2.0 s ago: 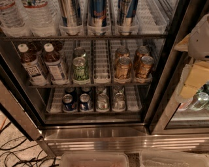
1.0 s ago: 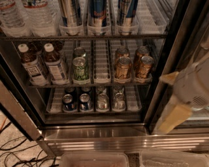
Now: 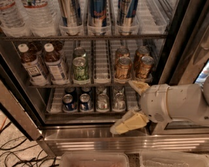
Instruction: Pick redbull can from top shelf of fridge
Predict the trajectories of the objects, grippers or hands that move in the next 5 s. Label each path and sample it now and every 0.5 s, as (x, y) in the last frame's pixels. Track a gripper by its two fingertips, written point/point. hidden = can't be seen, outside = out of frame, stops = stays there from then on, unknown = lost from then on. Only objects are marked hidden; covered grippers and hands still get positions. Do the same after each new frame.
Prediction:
robot gripper with yellow fingers: (112, 131)/(129, 82) (93, 122)/(121, 75) (90, 122)/(121, 77) (93, 110)/(130, 72) (96, 98)/(139, 66) (82, 99)/(127, 61) (82, 98)/(126, 61) (84, 94)/(126, 54) (86, 89)/(125, 47) (88, 85)/(127, 43) (88, 79)/(129, 38)

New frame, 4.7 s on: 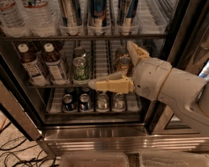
robot gripper with yellow fingers: (89, 84)/(129, 42) (87, 76)/(129, 36) (86, 69)/(128, 31) (86, 63)/(129, 27) (89, 57)/(133, 25) (89, 54)/(133, 22) (92, 49)/(127, 23) (94, 43)/(121, 24) (92, 36)/(119, 16) (86, 33)/(114, 14) (81, 33)/(108, 15)

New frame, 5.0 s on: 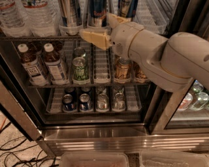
blue Red Bull can: (98, 14) (98, 14) (98, 14) (98, 14) (98, 14) (98, 14) (98, 14) (98, 14) (98, 13) (97, 11) (96, 9)
robot gripper with yellow fingers: (81, 33)/(108, 15) (80, 31)/(108, 13) (81, 27)/(110, 9) (84, 24)/(113, 7) (84, 25)/(113, 9) (81, 24)/(110, 8) (79, 23)/(107, 6) (85, 17)/(107, 6) (87, 15)/(107, 5) (86, 14)/(106, 4) (85, 12)/(106, 2)

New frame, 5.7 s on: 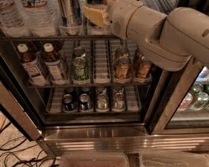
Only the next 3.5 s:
blue Red Bull can: (96, 6) (96, 9) (98, 11) (98, 11) (100, 12) (103, 19) (108, 34) (112, 47)
robot gripper with yellow fingers: (84, 8)/(106, 0) (84, 14)/(106, 1) (85, 16)/(108, 2) (86, 16)/(108, 3) (88, 18)/(110, 4) (91, 30)/(112, 15) (97, 47)/(116, 29) (102, 59)/(120, 40)

